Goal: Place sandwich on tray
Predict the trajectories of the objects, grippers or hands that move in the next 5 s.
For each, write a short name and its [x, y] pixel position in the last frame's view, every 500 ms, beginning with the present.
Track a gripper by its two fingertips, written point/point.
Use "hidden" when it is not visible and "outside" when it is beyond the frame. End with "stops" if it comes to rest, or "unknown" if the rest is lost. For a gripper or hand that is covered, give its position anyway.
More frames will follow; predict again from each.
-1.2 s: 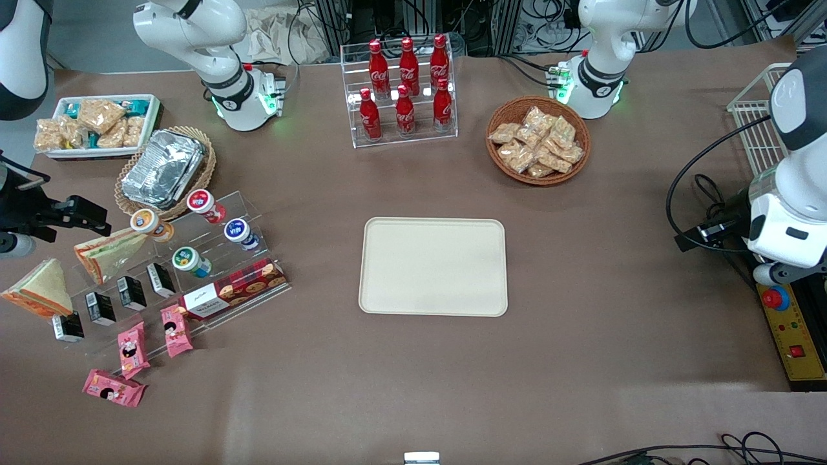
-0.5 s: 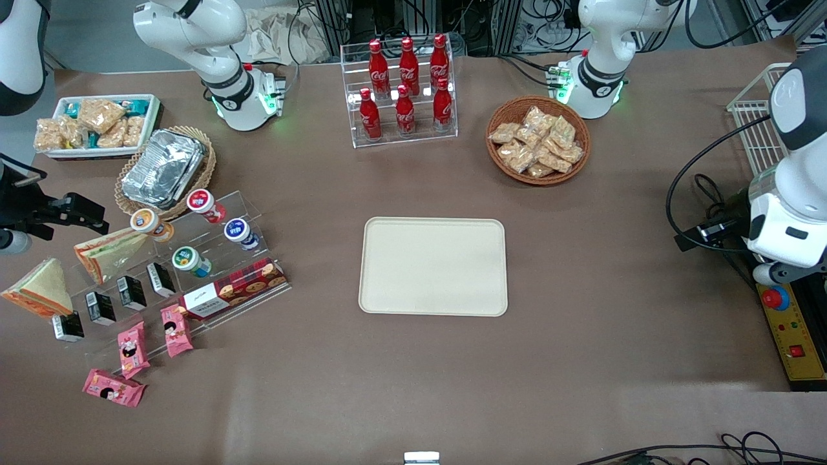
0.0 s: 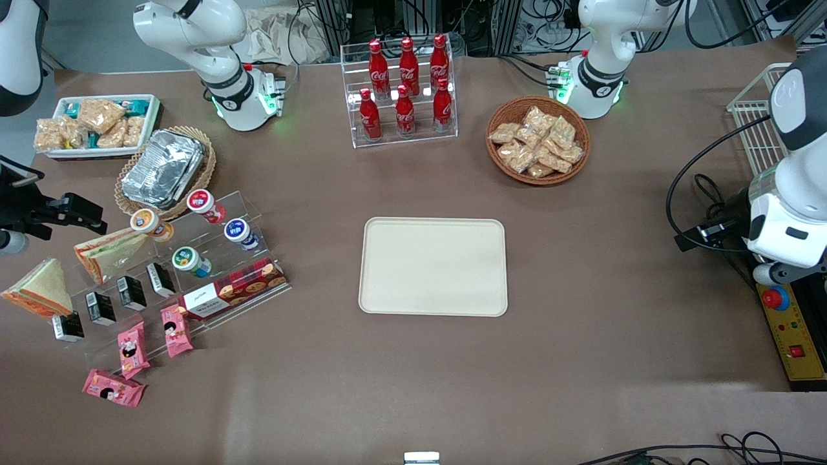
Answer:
gripper: [52, 235]/[102, 230] [24, 234]/[75, 230] outside/[46, 241] outside/[24, 256] outside/[33, 269] outside/[34, 273] [5, 298]/[47, 280] [18, 299]/[53, 283] [29, 296]/[49, 286] [27, 295]/[42, 287] [9, 296]/[27, 284]

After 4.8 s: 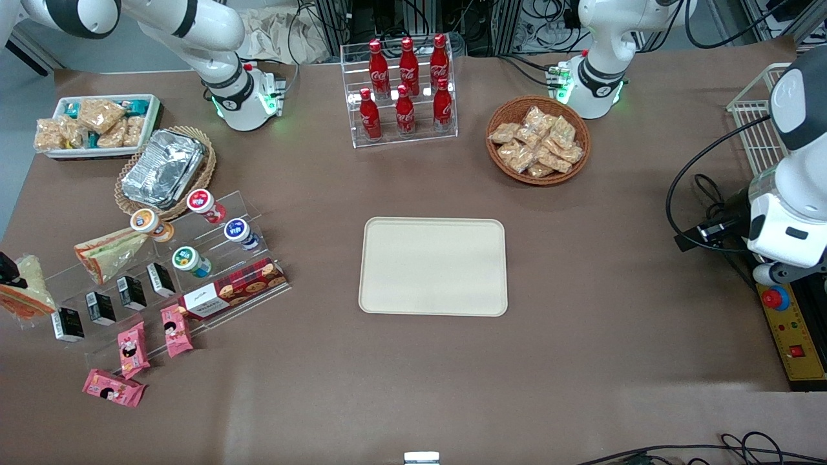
wrapped triangular sandwich: [23, 289] [89, 286] [198, 273] [313, 263] [388, 265] [402, 273] [408, 284] [410, 290] stops
gripper: [7, 294]/[25, 285] [59, 290]/[74, 276] [181, 277]/[193, 261] [305, 260]/[315, 244] [382, 264]/[388, 249] [409, 274]/[412, 260] [414, 290]/[415, 276] [415, 294]/[415, 281] [415, 301]/[417, 275] [397, 303]/[408, 268] [299, 299]/[331, 265]

